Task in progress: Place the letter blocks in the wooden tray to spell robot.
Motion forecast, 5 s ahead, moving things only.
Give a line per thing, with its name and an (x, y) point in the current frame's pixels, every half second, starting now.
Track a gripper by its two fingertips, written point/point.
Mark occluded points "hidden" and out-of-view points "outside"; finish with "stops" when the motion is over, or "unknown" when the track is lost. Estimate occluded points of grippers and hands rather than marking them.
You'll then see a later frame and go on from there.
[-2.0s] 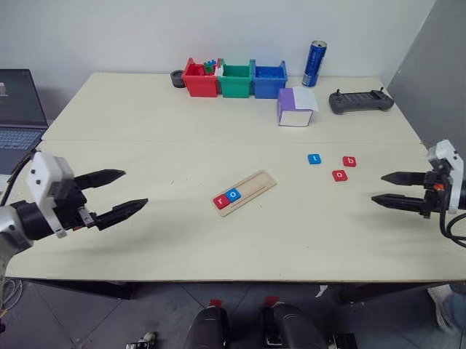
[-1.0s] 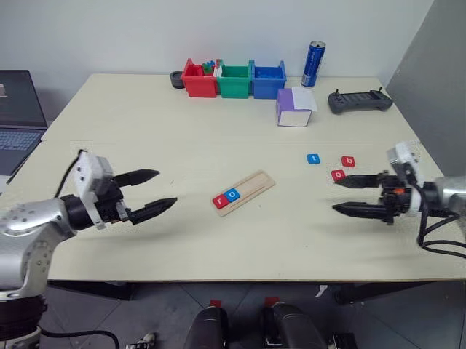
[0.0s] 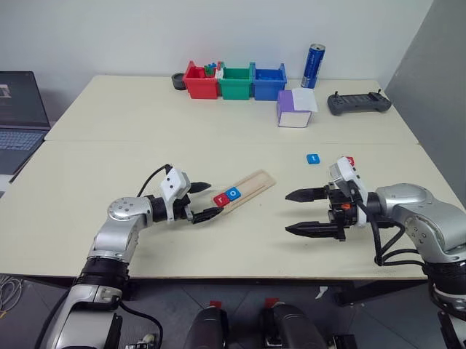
wooden tray: (244, 193) (244, 193) (245, 193) (256, 200) (276, 214) (290, 225) stops
red letter r block: (221, 201) (221, 201) (222, 200) (233, 204) (250, 213) (264, 221) stops
blue letter o block: (233, 195) (233, 195) (234, 194) (245, 200) (263, 211) (278, 221) stops
left gripper: (211, 185)/(224, 209) (217, 188)/(230, 211) (224, 188)/(236, 210) (236, 193)/(245, 216) (254, 202)/(258, 227) (269, 210)/(270, 237) (269, 212)/(271, 238) (269, 212)/(272, 240) (269, 211)/(273, 239) (256, 208)/(258, 239) (212, 193)/(216, 225)
right gripper: (285, 198)/(285, 228) (280, 193)/(274, 220) (279, 191)/(271, 218) (297, 193)/(288, 220) (327, 197)/(317, 223) (334, 214)/(324, 241) (332, 210)/(322, 237) (331, 208)/(320, 235) (331, 208)/(320, 235) (325, 200)/(315, 228) (293, 204)/(289, 226)

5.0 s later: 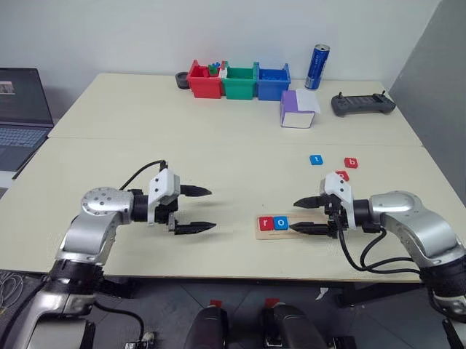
left gripper: (212, 193)/(216, 225) (211, 203)/(215, 237) (213, 203)/(217, 237) (214, 200)/(218, 234) (223, 198)/(229, 232) (224, 201)/(230, 235) (225, 201)/(231, 236) (226, 199)/(232, 234) (226, 197)/(232, 231) (223, 198)/(230, 232) (221, 198)/(228, 233)
right gripper: (293, 204)/(289, 226) (288, 217)/(287, 223) (299, 177)/(293, 190) (320, 163)/(305, 180) (341, 164)/(323, 173) (350, 160)/(331, 166) (357, 156)/(337, 157) (356, 153)/(338, 153) (355, 153)/(338, 153) (354, 154)/(337, 154) (353, 156)/(335, 156)

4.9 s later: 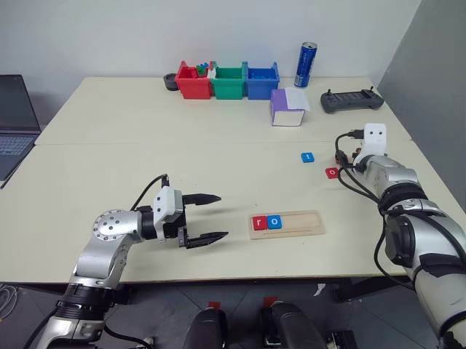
red letter b block: (341, 159) (341, 159) (342, 159) (354, 191) (358, 210) (361, 215) stops
right gripper: (353, 155)/(336, 155) (352, 161)/(330, 161) (349, 160)/(335, 161) (361, 192)/(348, 195) (366, 210)/(353, 214) (373, 216)/(349, 220) (373, 208)/(360, 229) (367, 201)/(366, 229) (367, 199)/(371, 228) (363, 200)/(369, 229) (357, 198)/(362, 227)

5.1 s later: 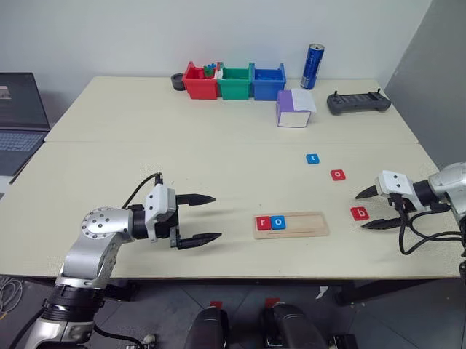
red letter b block: (360, 214) (359, 213) (343, 214) (311, 221) (295, 223) (293, 221) stops
right gripper: (355, 198)/(360, 226) (352, 203)/(355, 224) (335, 206)/(339, 221) (304, 213)/(307, 230) (289, 215)/(290, 231) (286, 213)/(287, 228) (284, 212)/(285, 228) (285, 212)/(287, 230) (287, 209)/(291, 236) (303, 209)/(303, 225) (312, 196)/(310, 205)

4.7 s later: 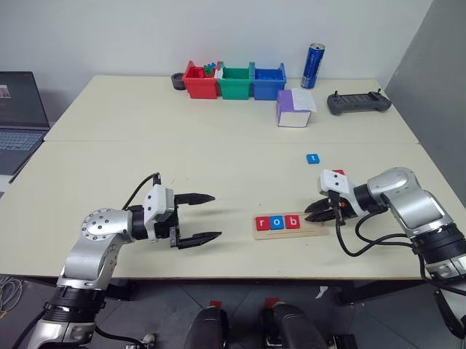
red letter o block: (338, 174) (338, 174) (338, 174) (338, 174) (338, 174) (338, 174) (337, 174) (336, 174) (353, 185) (364, 204) (358, 211)
right gripper: (304, 212)/(304, 220) (317, 186)/(313, 195) (330, 161)/(323, 171) (344, 144)/(331, 154) (361, 161)/(338, 165) (355, 166)/(331, 169) (350, 169)/(327, 172) (346, 172)/(324, 175) (362, 184)/(344, 187) (374, 203)/(356, 206) (371, 208)/(347, 213)

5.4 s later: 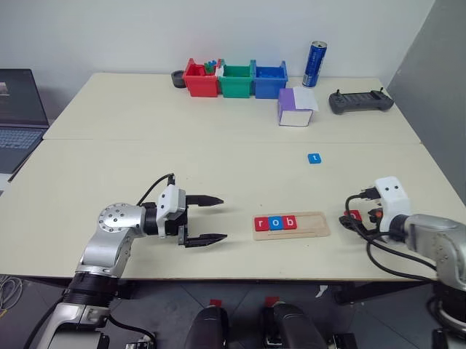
red letter o block: (352, 217) (353, 217) (356, 218) (353, 217) (348, 213) (335, 207) (314, 220) (306, 220) stops
right gripper: (369, 213)/(339, 219) (364, 197)/(353, 220) (355, 203)/(360, 232) (351, 208)/(355, 230) (347, 206)/(350, 221) (335, 199)/(337, 215) (312, 212)/(316, 228) (305, 212)/(309, 228) (303, 212)/(307, 228) (302, 208)/(307, 229) (301, 203)/(309, 232)

